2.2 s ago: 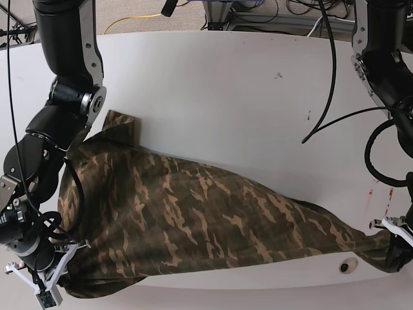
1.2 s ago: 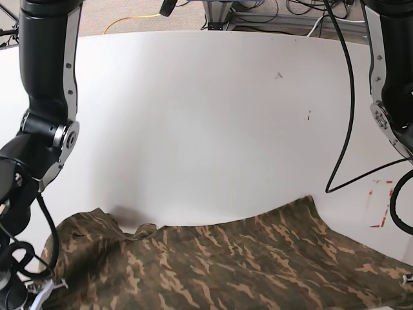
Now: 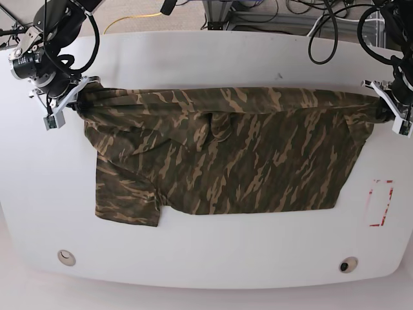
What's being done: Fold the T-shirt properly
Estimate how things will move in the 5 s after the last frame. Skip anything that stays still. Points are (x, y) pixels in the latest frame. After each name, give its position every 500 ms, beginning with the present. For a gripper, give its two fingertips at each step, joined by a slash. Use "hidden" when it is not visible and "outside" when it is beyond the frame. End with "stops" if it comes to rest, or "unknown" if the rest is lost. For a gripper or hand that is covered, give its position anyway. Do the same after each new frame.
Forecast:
camouflage T-shirt: (218, 150) (218, 134) (220, 125) (227, 117) (228, 115) (228, 115) (228, 115) (227, 114) stops
robot's left gripper: (383, 123)/(382, 123) (378, 113)/(377, 112) (374, 107)/(373, 107) (377, 93)/(372, 91) (385, 93)/(364, 85) (386, 99)/(364, 91) (389, 117)/(367, 109) (403, 148)/(382, 146) (370, 170)/(344, 172) (347, 185)/(322, 190) (322, 195)/(297, 197)
robot's right gripper: (81, 109)/(80, 109) (92, 72)/(91, 72) (101, 57)/(95, 57) (106, 76)/(83, 75) (107, 90)/(91, 84) (102, 116)/(88, 109) (106, 112)/(102, 111) (89, 121)/(88, 121) (88, 120)/(87, 120) (92, 120)/(91, 120) (92, 120)/(92, 119)

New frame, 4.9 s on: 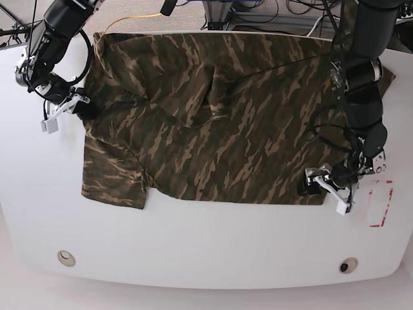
camouflage T-shirt: (225, 114) (221, 114) (229, 121) (250, 161) (244, 234) (245, 275) (245, 247) (236, 201) (222, 156) (220, 146) (217, 149)
robot's left gripper: (328, 194)/(303, 196) (301, 193)/(293, 192) (315, 194)/(313, 194) (342, 227)/(340, 226) (387, 285)/(385, 285) outside (412, 300)/(410, 300) (385, 224)/(383, 223) (377, 144)/(375, 144) (377, 146)/(376, 146) (363, 162)/(362, 162)
robot's right gripper: (92, 120)/(91, 120) (92, 120)/(92, 119) (94, 138)/(93, 138) (90, 197)/(89, 197) (73, 275)/(72, 275) outside outside (58, 222)/(57, 222) (75, 144)/(74, 144) (78, 126)/(78, 127) (73, 143)/(72, 143)

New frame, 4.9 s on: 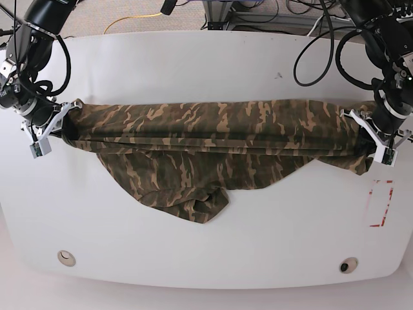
camouflage T-shirt: (216, 149) (219, 152) (238, 201) (236, 258) (233, 262) (223, 217) (212, 172) (214, 142) (218, 125) (220, 115) (224, 106)
robot's left gripper: (363, 157)/(361, 156) (359, 180)/(357, 179) (383, 254)/(381, 254) outside outside (361, 241)/(359, 241) (349, 161)/(347, 160) (349, 116)/(347, 115) (349, 91)/(347, 91) (365, 77)/(348, 72) (381, 75)/(364, 67)
robot's right gripper: (73, 139)/(72, 139) (70, 165)/(69, 165) (61, 231)/(60, 231) outside outside (46, 236)/(45, 236) (55, 153)/(55, 153) (70, 101)/(69, 101) (82, 70)/(82, 70) (86, 57)/(68, 60) (93, 58)/(74, 61)

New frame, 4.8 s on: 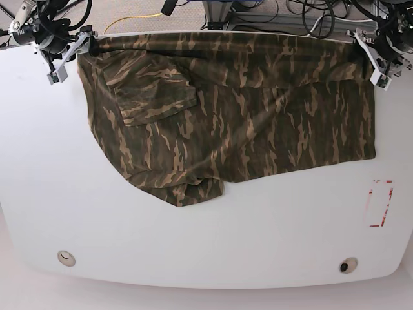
robot's left gripper: (371, 75)/(353, 66) (375, 68)/(359, 61) (381, 70)/(365, 62) (377, 64)/(361, 57) (373, 76)/(359, 66) (380, 87)/(365, 75) (390, 93)/(375, 84) stops
robot's right gripper: (92, 55)/(72, 59) (103, 60)/(85, 65) (114, 61)/(96, 67) (105, 61)/(91, 63) (90, 72)/(78, 74) (74, 76)/(62, 79) (105, 100)/(92, 103) (138, 120)/(127, 123) (133, 117)/(123, 119) (145, 116)/(134, 119) (139, 123)/(139, 123)

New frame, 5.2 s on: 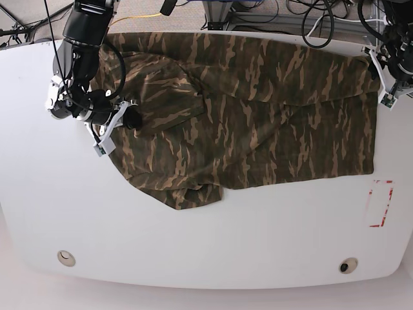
robot's left gripper: (391, 94)/(375, 84) (391, 94)/(375, 84) (392, 99)/(376, 89) (399, 127)/(382, 118) outside/(405, 137) outside outside/(388, 173) (390, 166)/(367, 171) (376, 172)/(353, 175) (372, 173)/(349, 176) (382, 166)/(359, 169)
robot's right gripper: (138, 126)/(138, 127) (137, 147)/(136, 147) (134, 170)/(112, 175) (129, 191)/(108, 192) (132, 183)/(112, 182) (145, 183)/(131, 183) (140, 181)/(138, 181) stops

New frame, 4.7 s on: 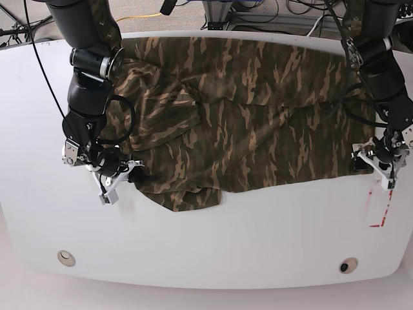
camouflage T-shirt: (227, 115) (227, 115) (226, 115) (226, 129) (224, 143) (214, 137) (208, 121) (208, 112) (209, 104) (205, 101) (205, 101)
robot's left gripper: (379, 173)/(356, 175) (380, 169)/(357, 172) (360, 177)/(355, 178) (361, 199)/(360, 199) (361, 221)/(360, 220) (352, 205)/(350, 204) (353, 184)/(351, 183) (354, 174)/(352, 173) (368, 166)/(358, 162) (381, 172)/(365, 166) (362, 173)/(345, 165)
robot's right gripper: (138, 180)/(136, 180) (138, 180)/(136, 180) (136, 180)/(135, 180) (130, 187)/(128, 187) (112, 199)/(111, 199) (105, 182)/(103, 182) (101, 144)/(99, 145) (109, 120)/(107, 121) (107, 109)/(105, 109) (101, 114)/(77, 117) (119, 124)/(95, 129)

